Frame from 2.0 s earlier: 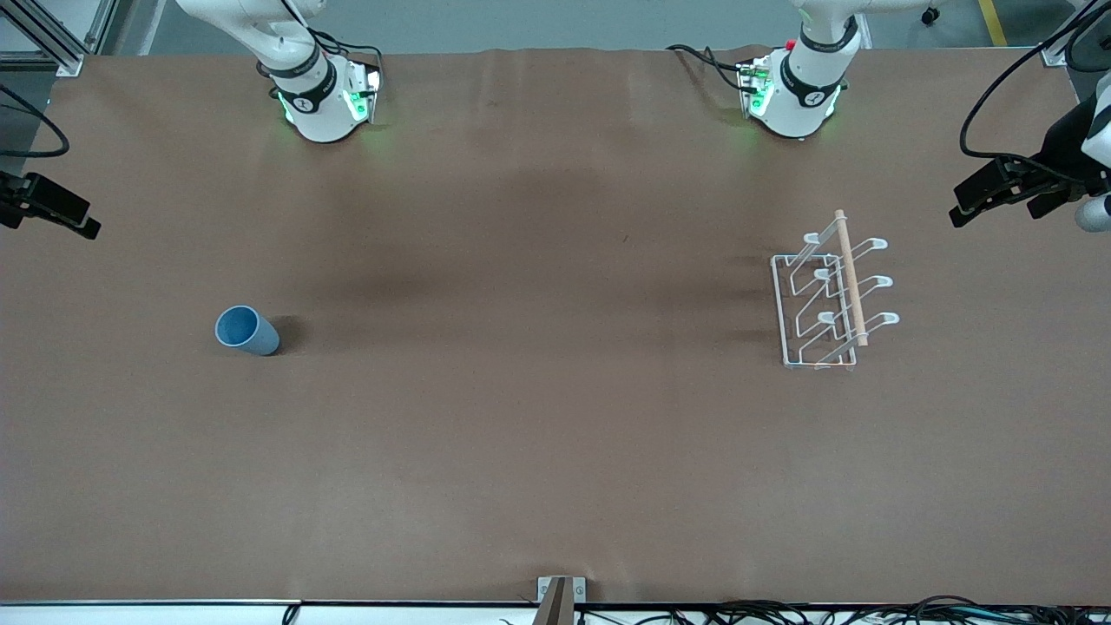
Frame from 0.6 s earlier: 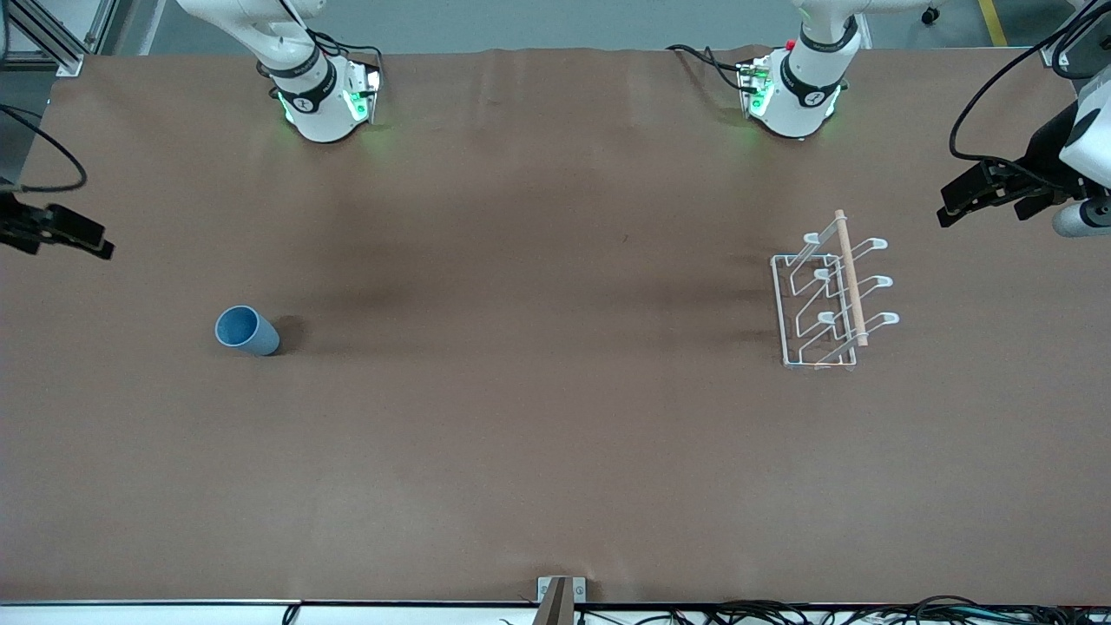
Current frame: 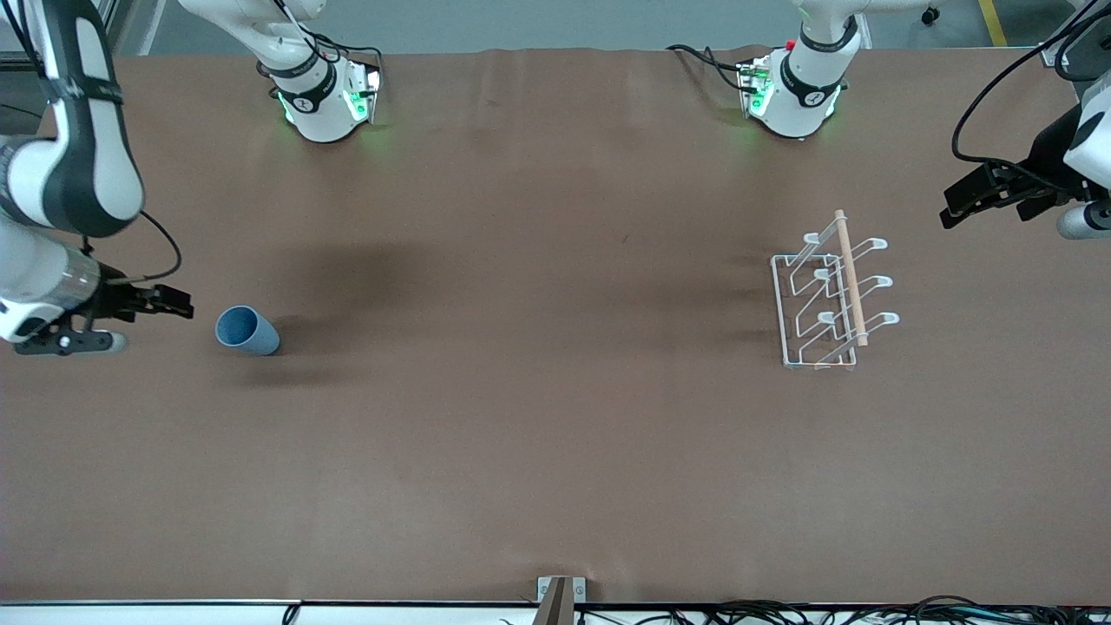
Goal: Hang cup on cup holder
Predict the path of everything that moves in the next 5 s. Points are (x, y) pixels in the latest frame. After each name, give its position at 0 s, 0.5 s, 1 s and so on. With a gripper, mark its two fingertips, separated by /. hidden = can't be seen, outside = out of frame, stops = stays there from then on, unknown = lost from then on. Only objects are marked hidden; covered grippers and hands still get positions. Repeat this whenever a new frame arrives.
blue cup: (247, 330) (248, 330) (249, 330) (250, 330) (260, 325) (297, 306) (388, 268) (476, 235) (543, 210) (562, 201) (571, 198)
robot's left gripper: (947, 222)/(1017, 215) (945, 222)/(1017, 216) (943, 221)/(1014, 216) (943, 221)/(1015, 216) (945, 222)/(1016, 217) (944, 223)/(1015, 218) (949, 224)/(1020, 219) (941, 213)/(1016, 233) (855, 193)/(910, 243) (714, 164)/(734, 225) (621, 178)/(626, 236)
robot's right gripper: (131, 314)/(184, 311) (177, 333)/(225, 329) (194, 335)/(235, 332) (219, 334)/(230, 334) (231, 326)/(233, 326) (273, 307)/(275, 307) (376, 272)/(376, 271) (471, 237)/(472, 237) (537, 215)/(537, 214) (559, 205)/(560, 204) (559, 206)/(559, 205)

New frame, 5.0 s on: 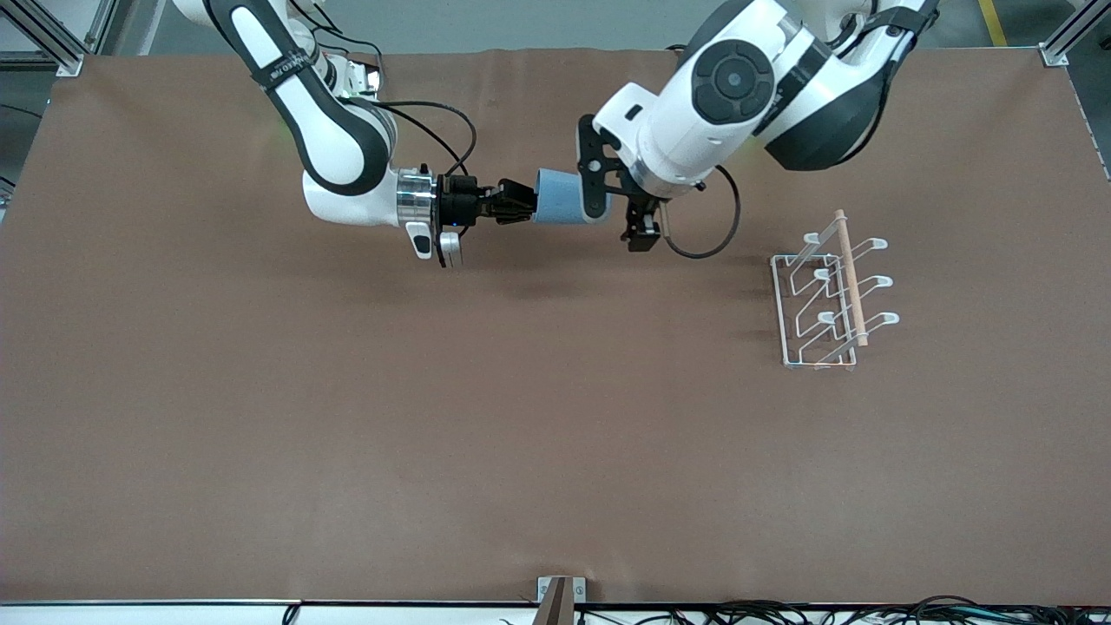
blue cup: (571, 198) (570, 200) (568, 202) (568, 204) (568, 205) (568, 205) (578, 203) (620, 207) (726, 222) (802, 245) (844, 276)
robot's left gripper: (621, 178)/(626, 236) (604, 164)/(605, 221) (582, 174)/(582, 230) (571, 178)/(570, 233) (577, 190)/(578, 233) (577, 191)/(578, 232) (585, 188)/(587, 228) (634, 193)/(635, 234) (740, 203)/(747, 244) (829, 225)/(839, 266) (868, 261)/(875, 301)
robot's right gripper: (559, 206)/(559, 205) (559, 208)/(559, 207) (559, 208)/(559, 207) (559, 208)/(559, 207) (559, 210)/(559, 209) (559, 210)/(559, 209) (556, 215)/(560, 205) (528, 235)/(534, 217) (435, 276)/(453, 261) (305, 306)/(344, 297) (190, 330)/(244, 330)

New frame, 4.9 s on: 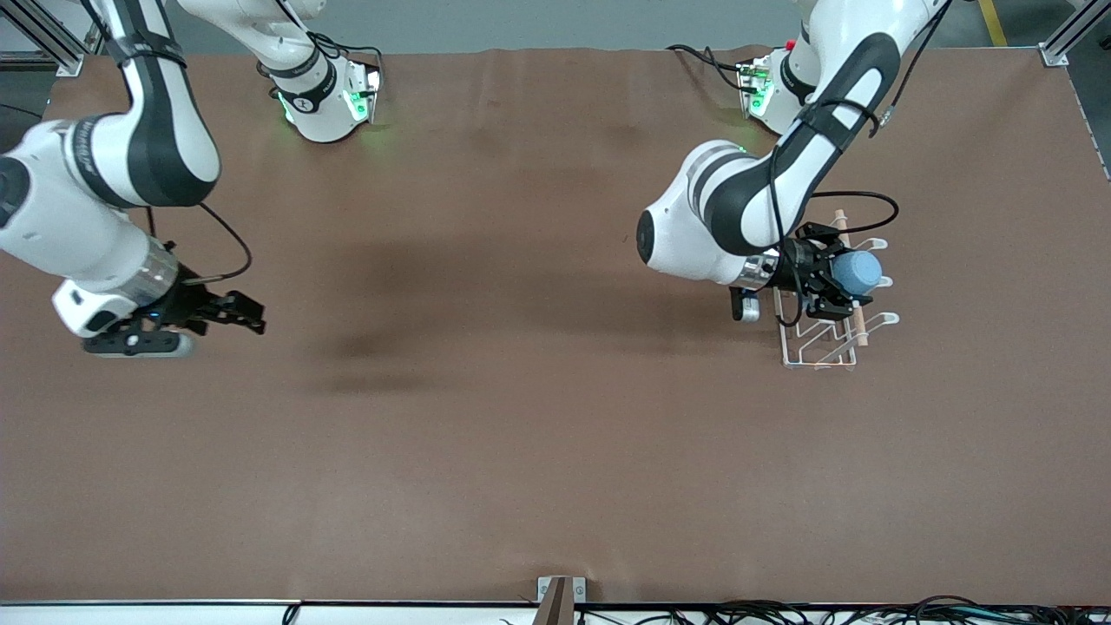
blue cup: (844, 274) (848, 291) (842, 299) (832, 304) (826, 309) (820, 314) (814, 319) stops
robot's left gripper: (863, 259)/(871, 299) (875, 279)/(881, 318) (865, 285)/(869, 324) (856, 287)/(861, 324) (854, 290)/(858, 326) (854, 280)/(860, 328) (851, 279)/(865, 326) (855, 256)/(901, 294) (839, 258)/(907, 284) (963, 244)/(1048, 243) (1024, 191)/(1105, 185)
robot's right gripper: (205, 328)/(258, 327) (61, 275)/(130, 282) (28, 217)/(98, 232) (11, 214)/(86, 226) stops

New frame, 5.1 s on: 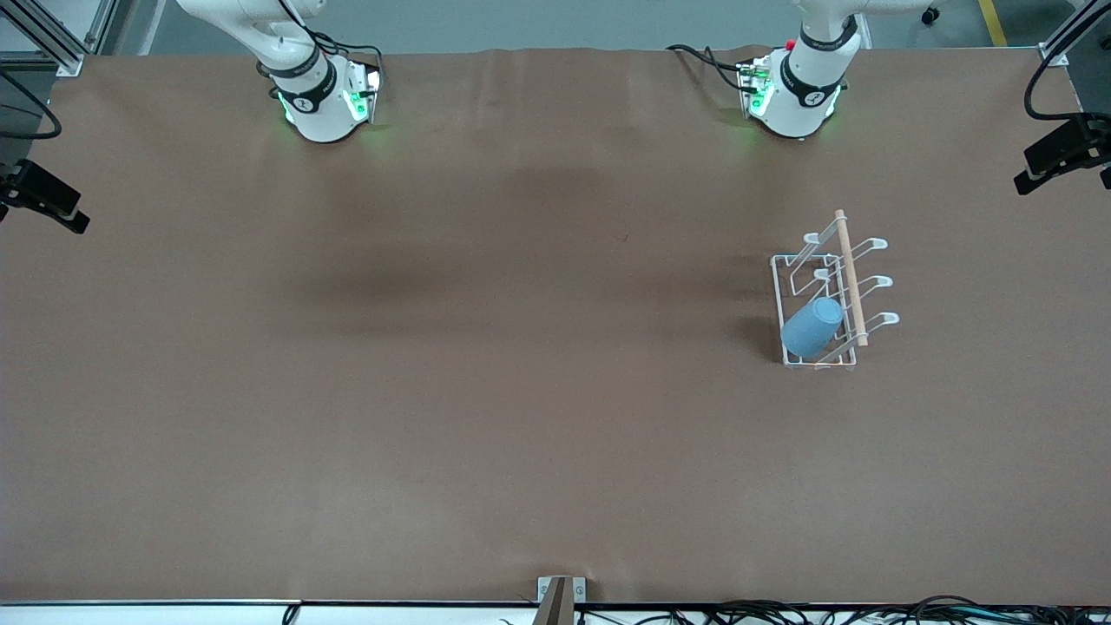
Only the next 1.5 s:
robot's left gripper: (1021, 188)/(1101, 182) (1002, 182)/(1082, 182) (971, 189)/(1048, 186) (957, 218)/(1033, 215)

